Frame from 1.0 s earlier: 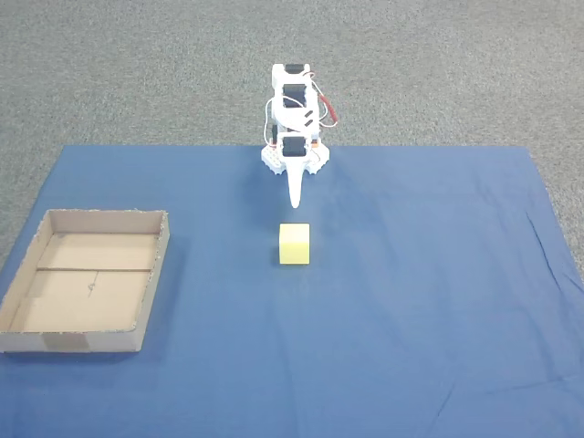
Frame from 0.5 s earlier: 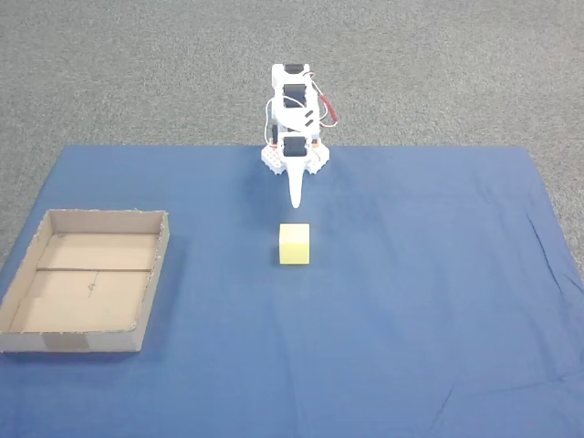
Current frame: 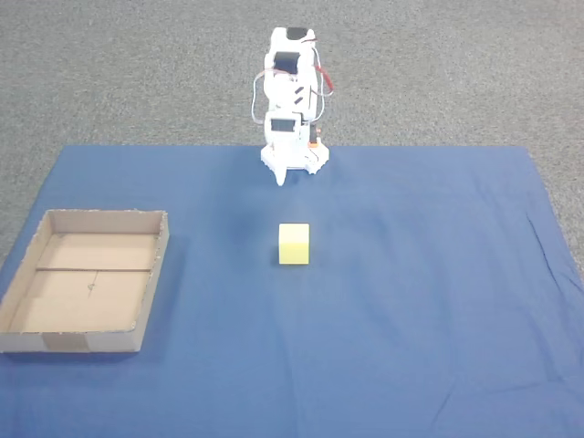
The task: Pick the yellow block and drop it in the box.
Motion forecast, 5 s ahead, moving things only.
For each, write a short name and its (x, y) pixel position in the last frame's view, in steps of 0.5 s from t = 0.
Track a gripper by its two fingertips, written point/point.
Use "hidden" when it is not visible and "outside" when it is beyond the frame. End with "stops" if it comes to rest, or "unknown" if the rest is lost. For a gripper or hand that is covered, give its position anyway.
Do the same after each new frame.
yellow block: (294, 244) (294, 244) (295, 237) (209, 160) (126, 216) (66, 291) stops
white robot gripper: (280, 184)/(281, 181) (284, 233)/(285, 222) (292, 251)/(292, 234) (197, 169)/(211, 166) (126, 202)/(144, 201) (109, 249)/(125, 247) (258, 209)/(260, 206) (293, 205)/(293, 202) stops

